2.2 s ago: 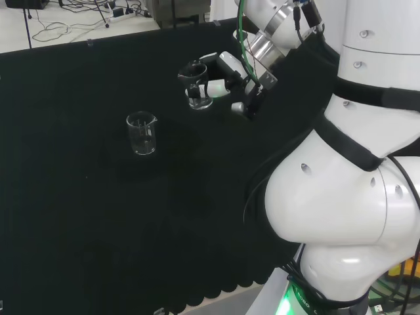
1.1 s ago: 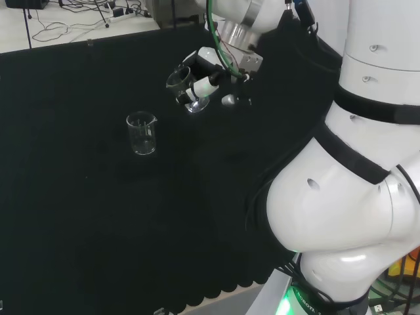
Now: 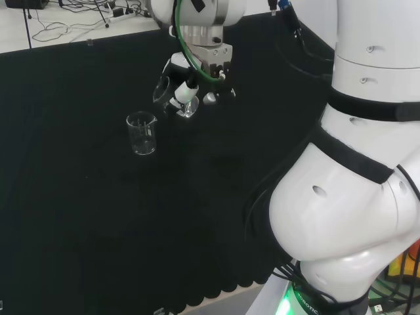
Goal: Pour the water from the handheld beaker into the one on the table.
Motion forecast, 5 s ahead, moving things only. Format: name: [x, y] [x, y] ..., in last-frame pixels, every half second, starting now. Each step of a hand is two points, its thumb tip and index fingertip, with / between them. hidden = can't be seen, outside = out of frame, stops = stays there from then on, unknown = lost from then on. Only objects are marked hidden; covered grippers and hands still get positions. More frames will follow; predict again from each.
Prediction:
clear glass beaker: [175, 98] [171, 100] [170, 101] [168, 102] [165, 102] [162, 102] stops
white and black robot hand: [167, 112]/[162, 79] [165, 115]/[158, 81] [164, 116]/[157, 83] [163, 117]/[155, 85] [159, 118]/[150, 85] [157, 118]/[147, 86] [156, 118]/[146, 86] [157, 118]/[146, 86] [156, 118]/[144, 86] stops

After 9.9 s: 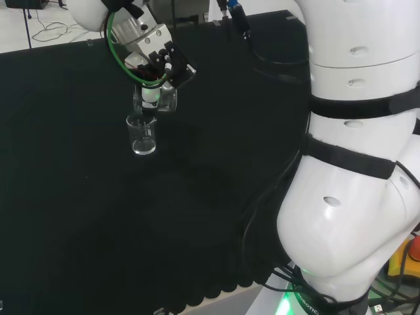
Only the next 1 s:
clear glass beaker: [155, 97] [158, 93] [163, 90]
white and black robot hand: [148, 114]/[140, 81] [150, 110]/[144, 76] [155, 105]/[151, 71]

